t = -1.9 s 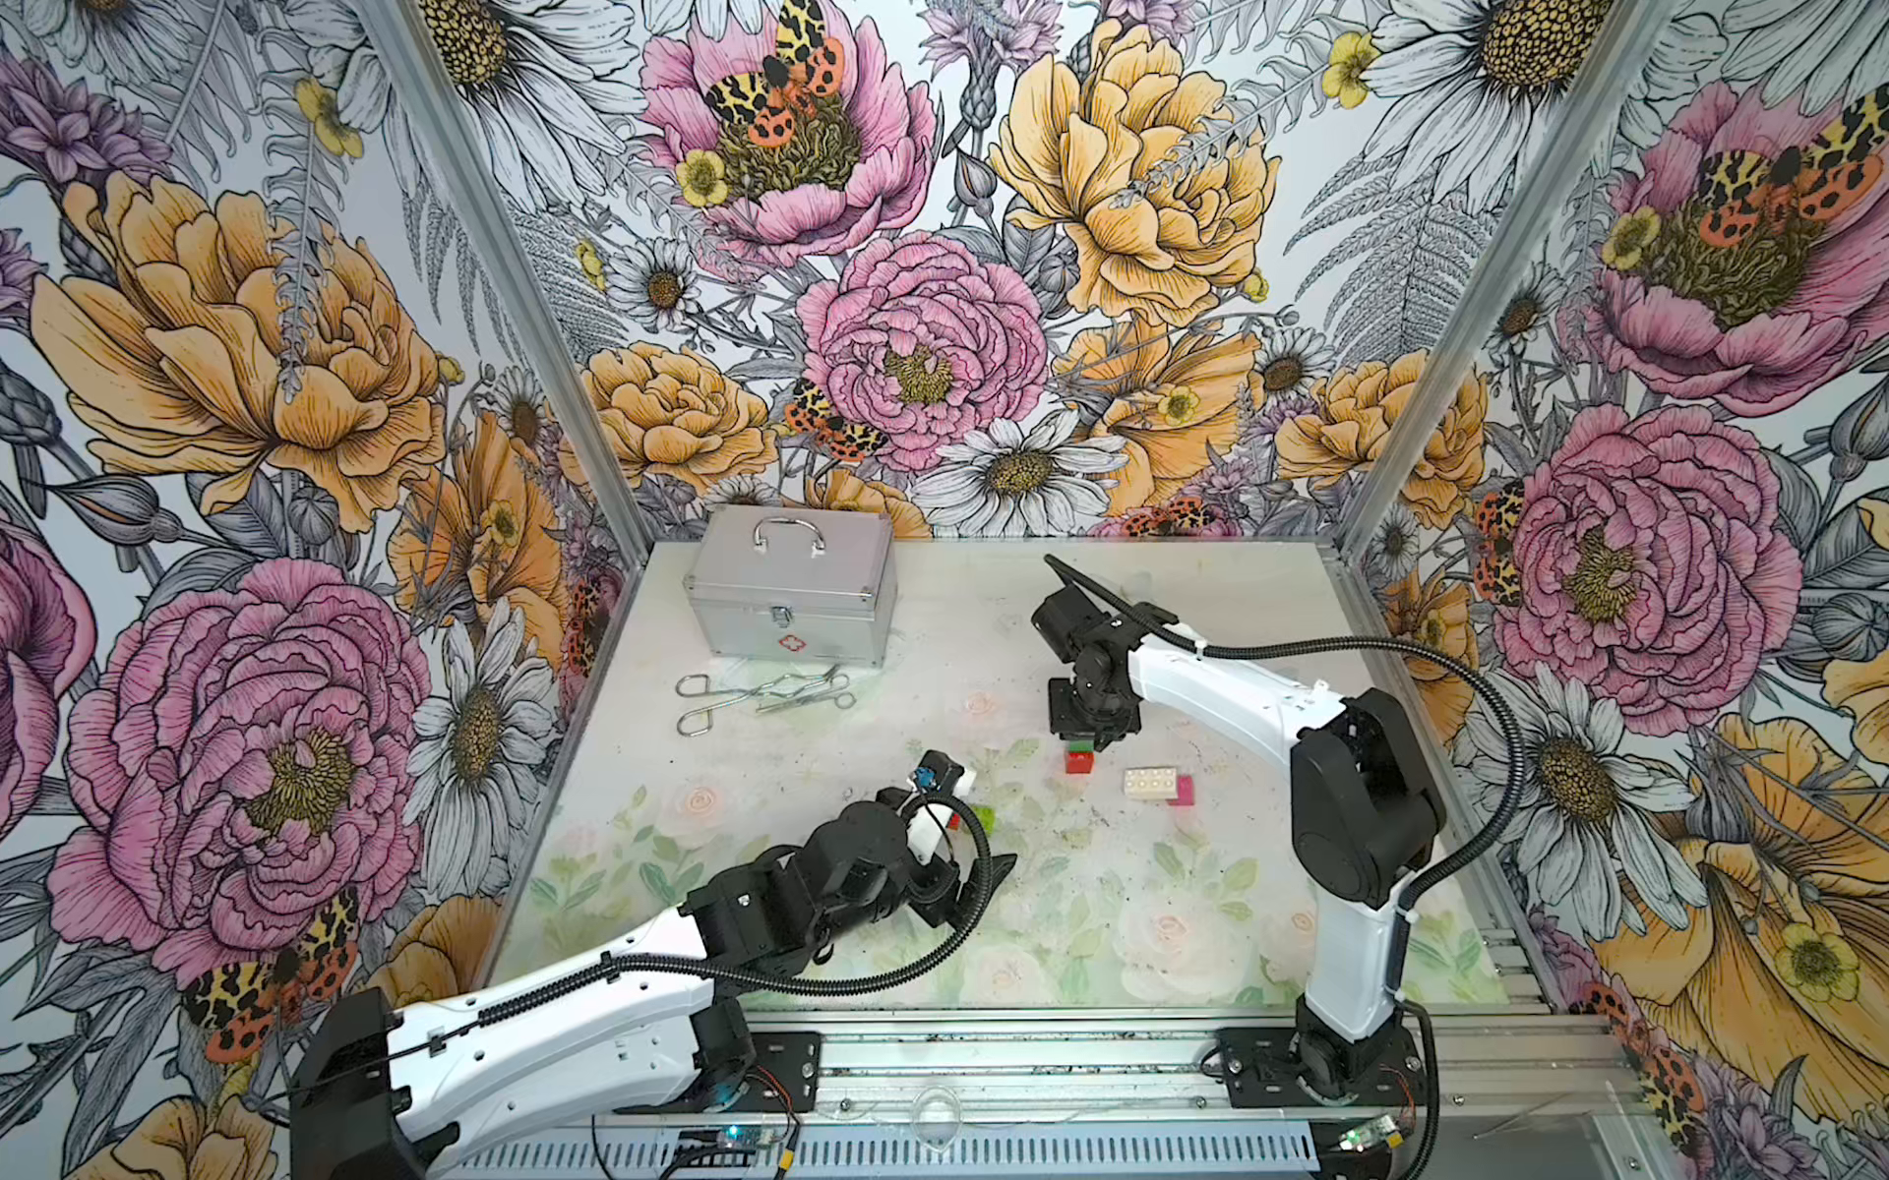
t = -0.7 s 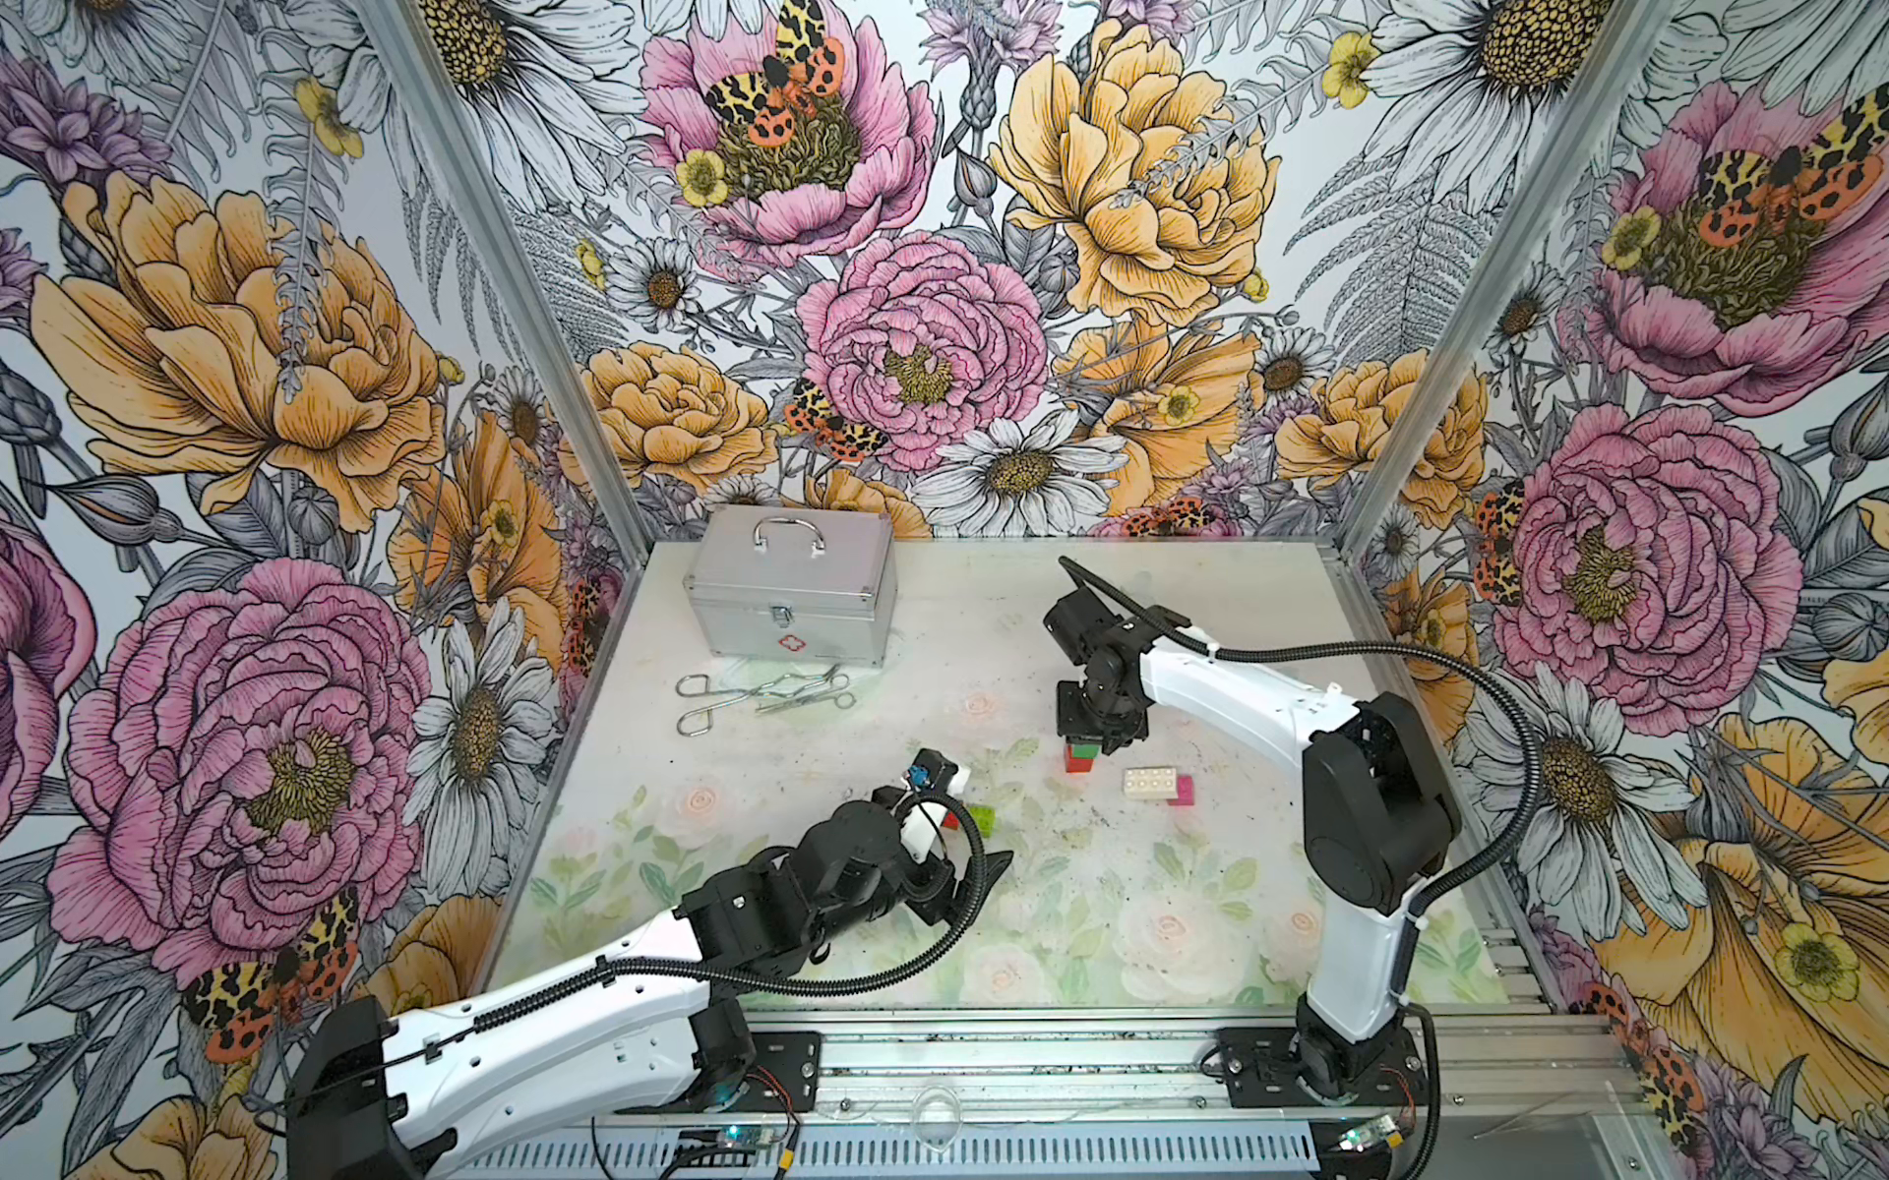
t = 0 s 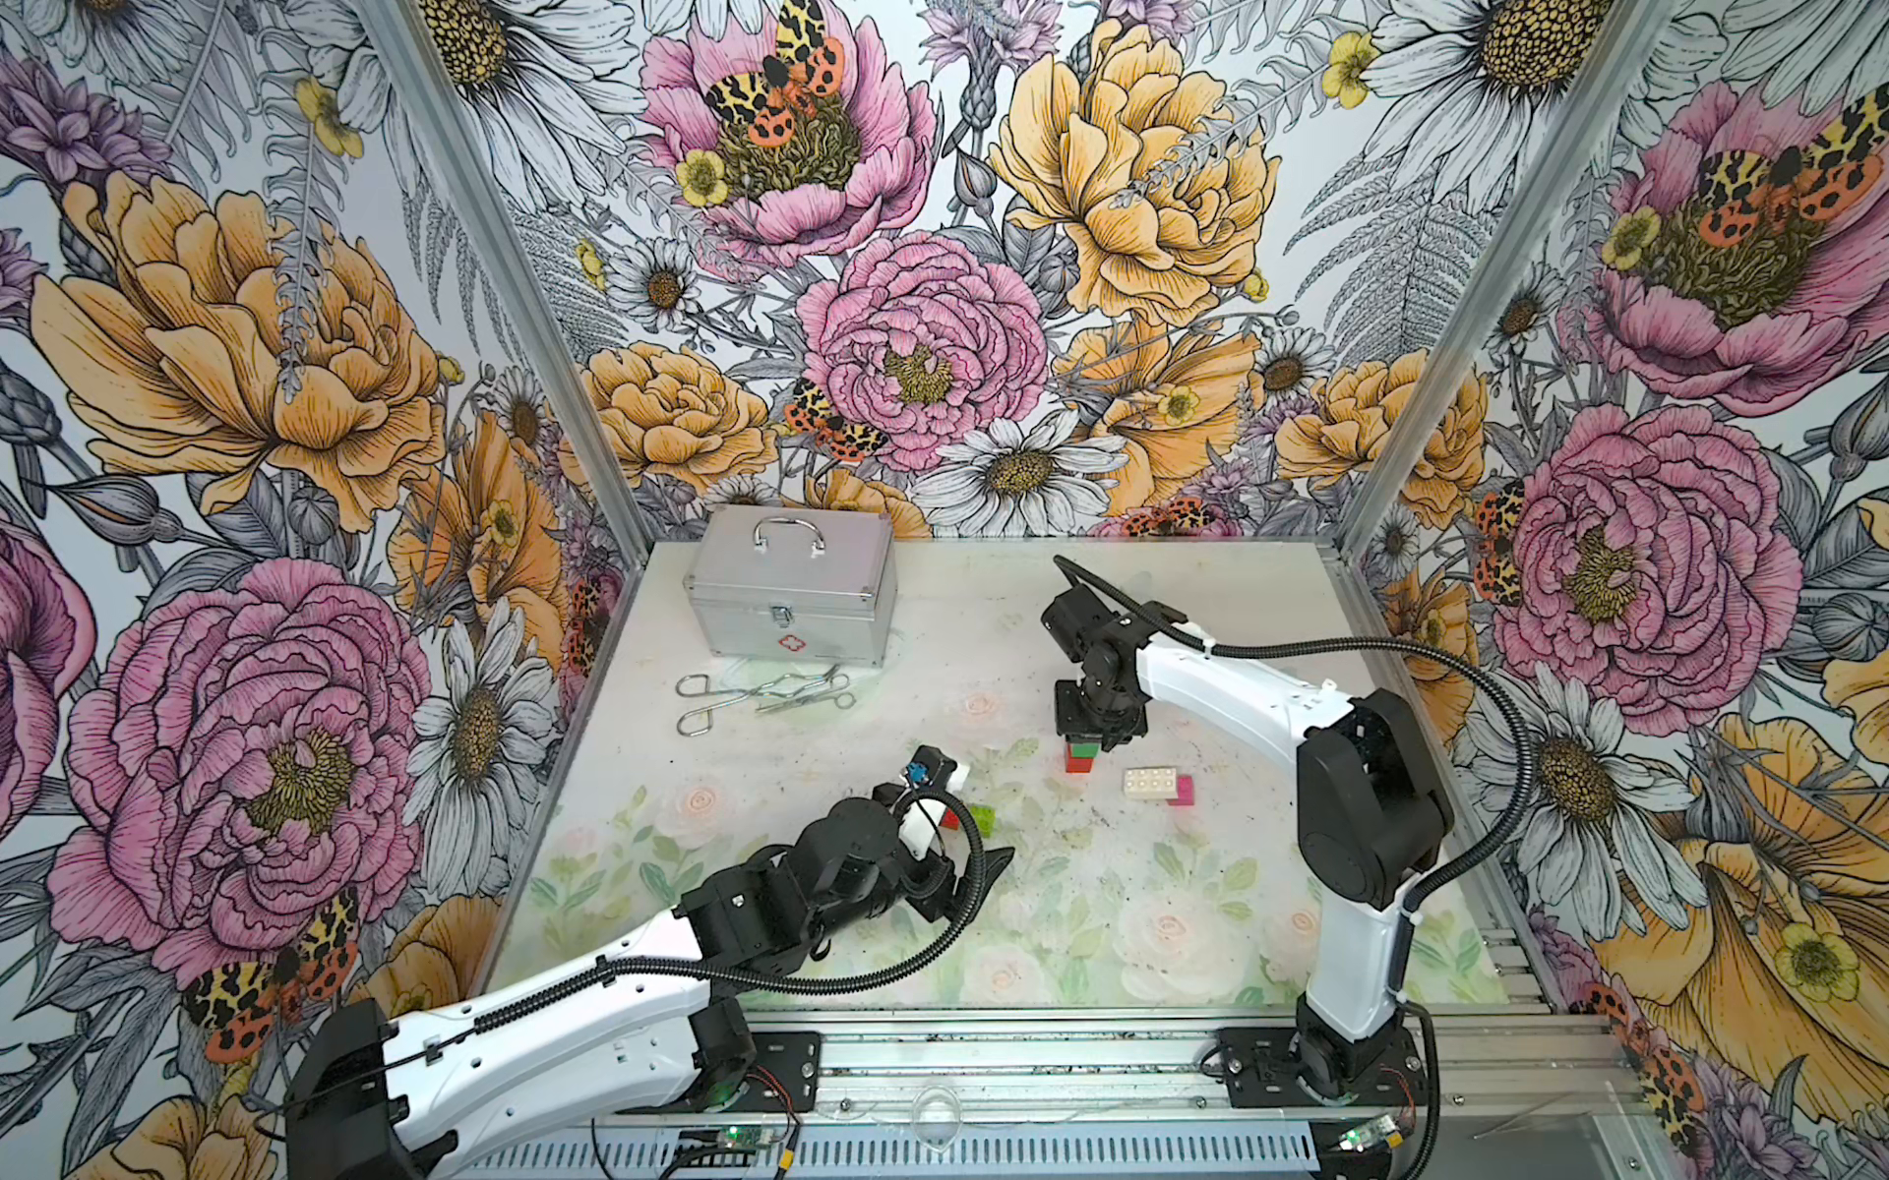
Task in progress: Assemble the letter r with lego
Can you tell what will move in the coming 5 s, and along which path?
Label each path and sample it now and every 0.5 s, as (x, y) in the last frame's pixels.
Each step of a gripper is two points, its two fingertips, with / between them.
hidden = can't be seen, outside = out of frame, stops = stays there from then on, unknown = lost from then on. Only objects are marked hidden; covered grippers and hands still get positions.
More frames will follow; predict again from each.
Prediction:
right gripper: (1066, 740)/(1107, 746) (1066, 740)/(1104, 749) (1066, 740)/(1104, 749) (1066, 743)/(1106, 752) (1066, 745)/(1107, 753) (1066, 746)/(1107, 755) (1066, 746)/(1107, 755) (1068, 750)/(1109, 759) (1073, 743)/(1122, 754) (1089, 743)/(1144, 755) (1130, 778)/(1182, 790)

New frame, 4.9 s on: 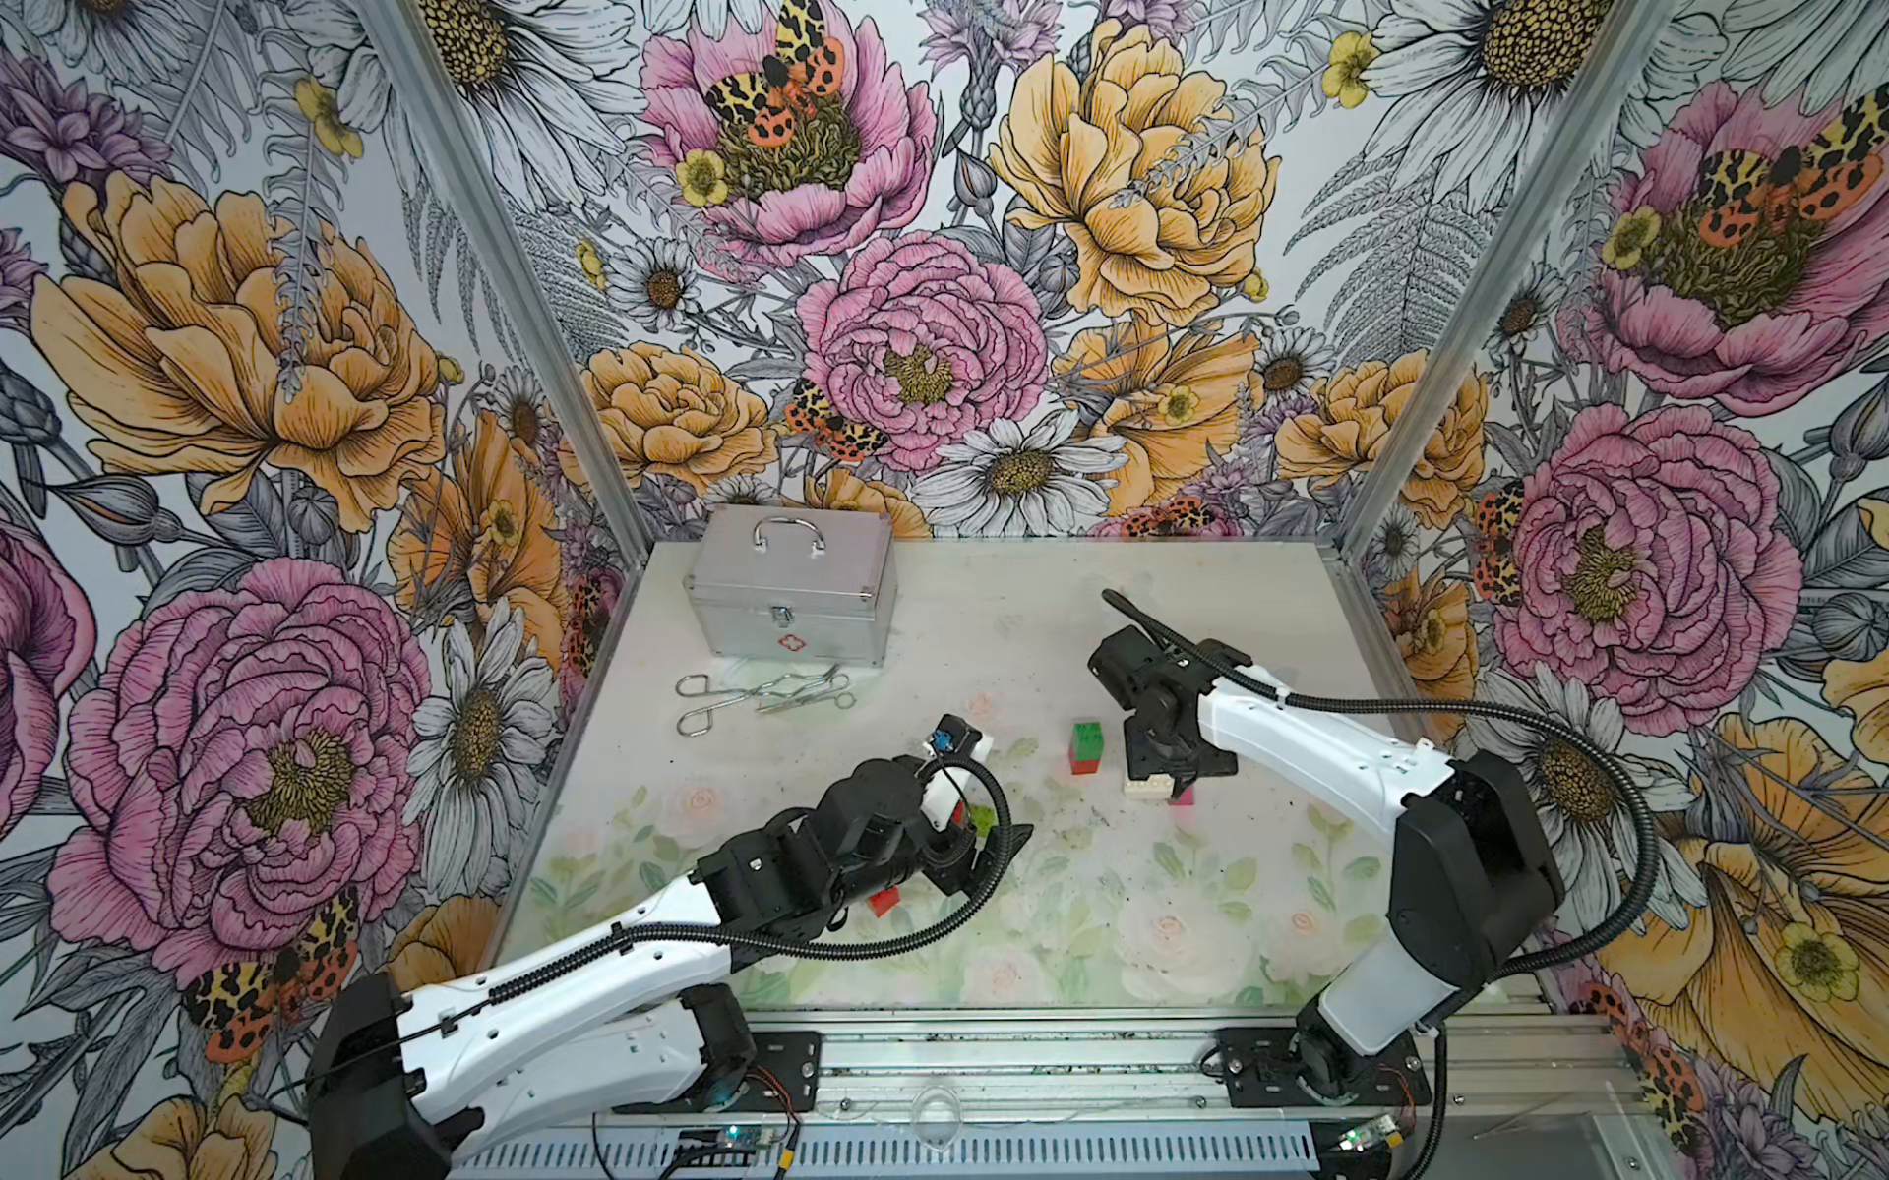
white and pink lego piece: (1157, 785) (1157, 785) (1157, 785) (1160, 785) (1157, 785) (1164, 775) hidden hidden hidden (1135, 721) (1123, 725)
right gripper: (1133, 776)/(1186, 788) (1119, 785)/(1166, 799) (1110, 794)/(1151, 805) (1104, 791)/(1142, 805) (1104, 794)/(1139, 808) (1114, 784)/(1149, 796) (1133, 749)/(1182, 765) (1120, 730)/(1178, 743) (1105, 724)/(1164, 735) (1095, 726)/(1154, 735) (1087, 728)/(1146, 737)

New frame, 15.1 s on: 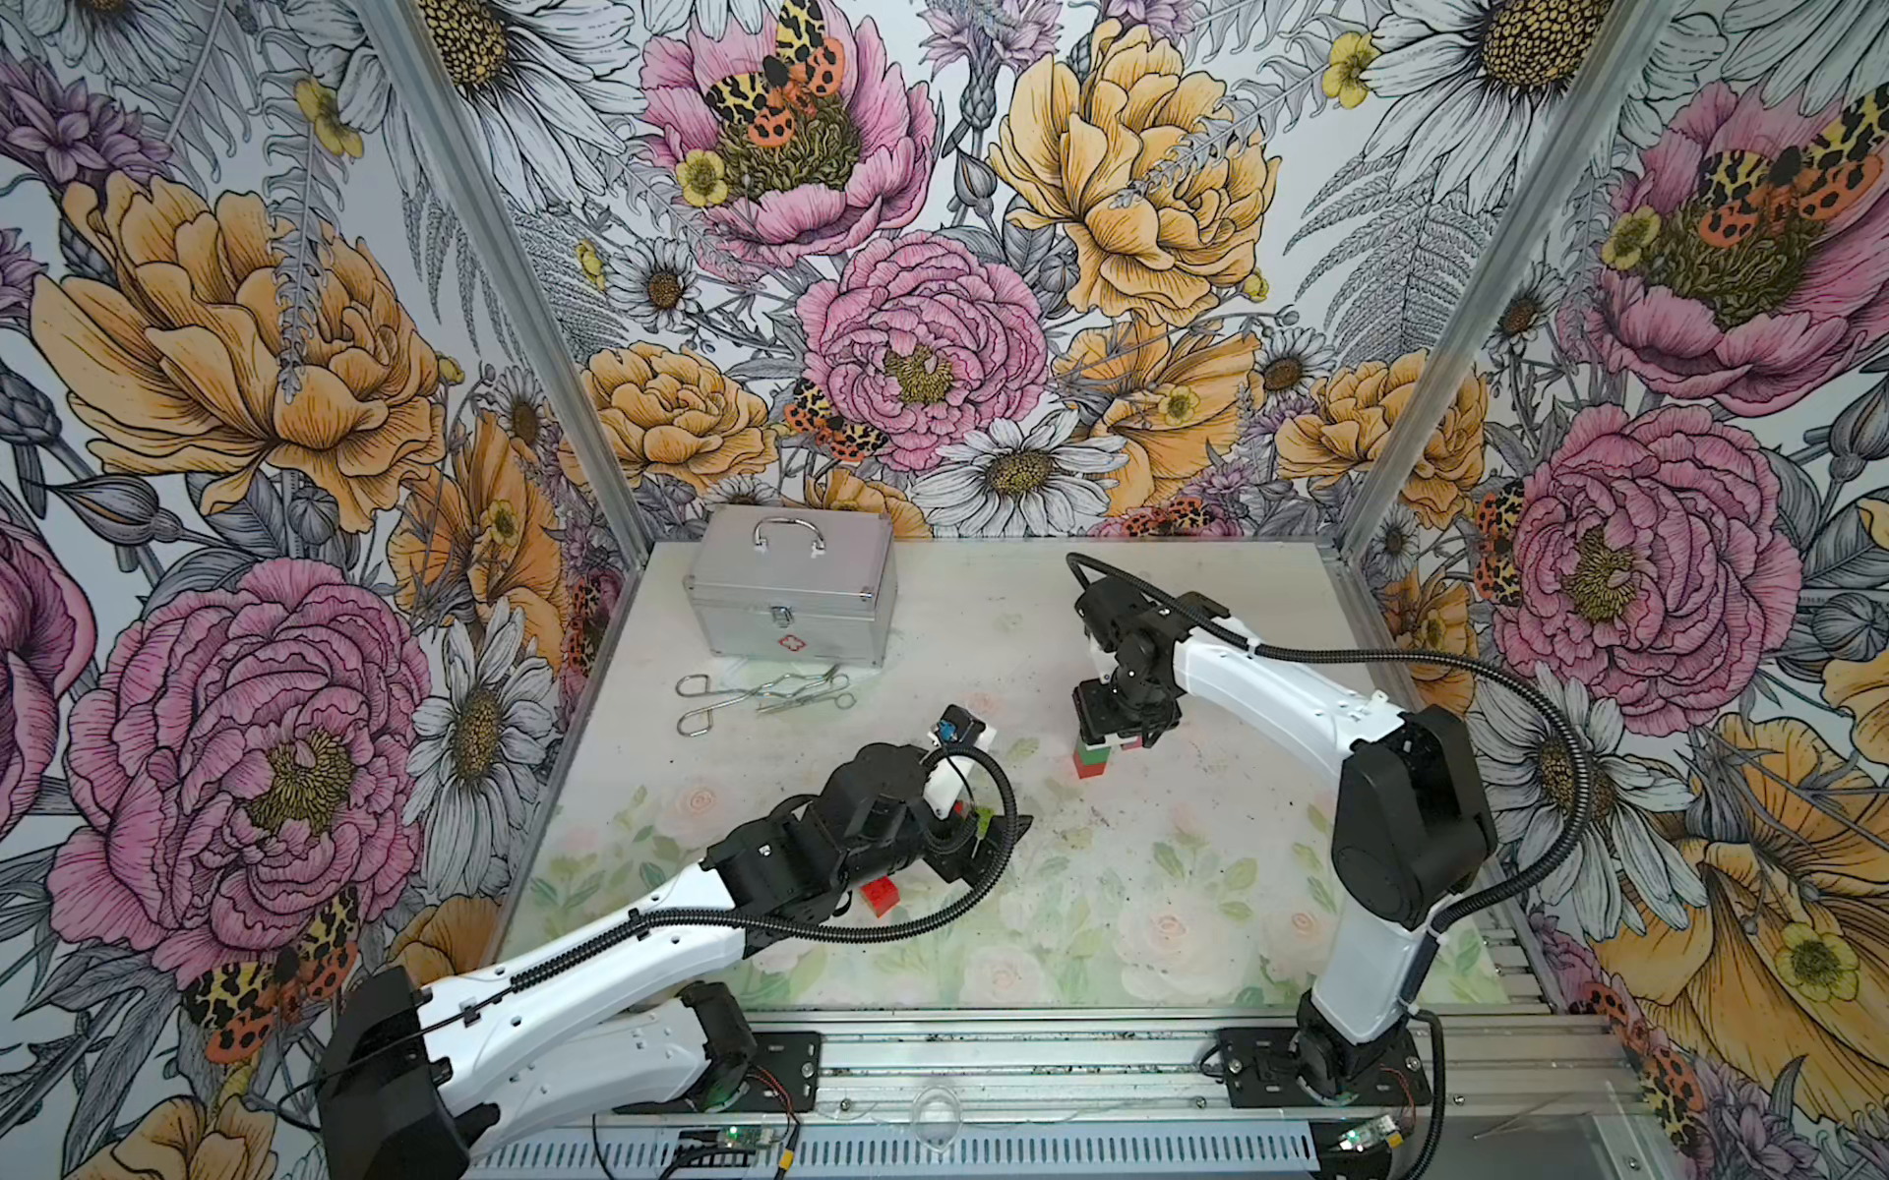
green and red lego stack: (1092, 752) (1104, 761) (1107, 764) (1110, 764) (1110, 762) (1105, 755) (1115, 775) (1138, 817) (1136, 854) stops
white and pink lego piece: (1119, 732) (1125, 740) (1130, 743) (1136, 749) (1136, 745) (1132, 735) (1143, 752) (1170, 792) (1163, 820) (1149, 819) (1139, 826)
right gripper: (1086, 735)/(1151, 740) (1095, 740)/(1154, 743) (1098, 740)/(1157, 743) (1101, 749)/(1163, 749) (1105, 744)/(1165, 744) (1104, 732)/(1161, 732) (1115, 746)/(1170, 745) (1138, 781)/(1191, 778) (1127, 807)/(1181, 802) (1110, 796)/(1168, 785) (1099, 773)/(1161, 766)

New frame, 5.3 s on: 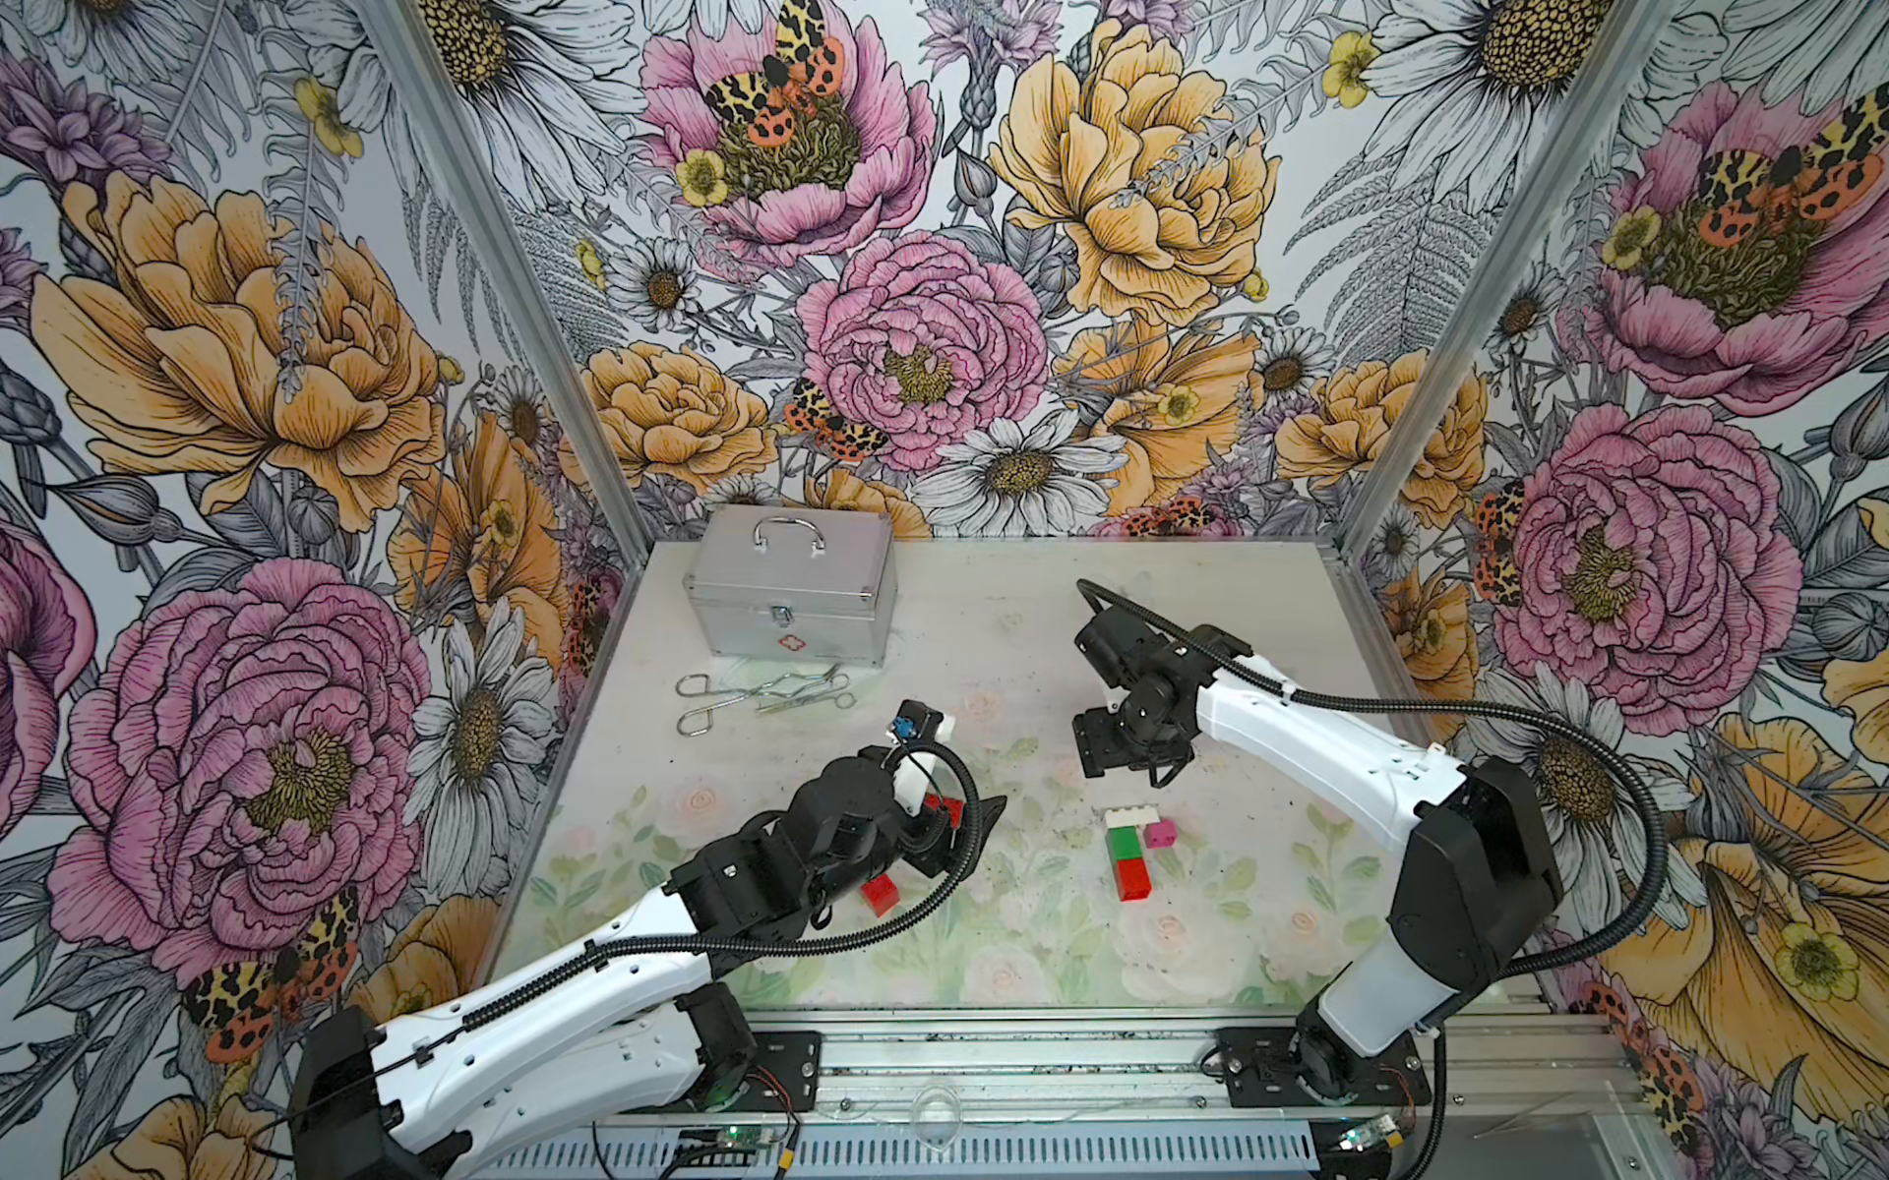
lime green lego brick: hidden (977, 820) (977, 820) (977, 820) (988, 822) (1021, 804) (1077, 740) stops
left gripper: (950, 767)/(1006, 796) (883, 791)/(939, 811) (838, 791)/(897, 802) (836, 791)/(894, 800) (840, 789)/(895, 801) (854, 777)/(905, 794) (888, 752)/(930, 782) (909, 743)/(944, 779) (923, 760)/(953, 799) (936, 785)/(936, 826) (939, 791)/(933, 829)
right gripper: (1092, 773)/(1157, 779) (1018, 791)/(1077, 796) (968, 808)/(1021, 820) (965, 815)/(1015, 826) (970, 819)/(1016, 830) (1000, 801)/(1044, 809) (1057, 735)/(1098, 740) (1055, 737)/(1099, 743) (1053, 738)/(1110, 745) (1080, 758)/(1142, 770) (1098, 761)/(1163, 776)

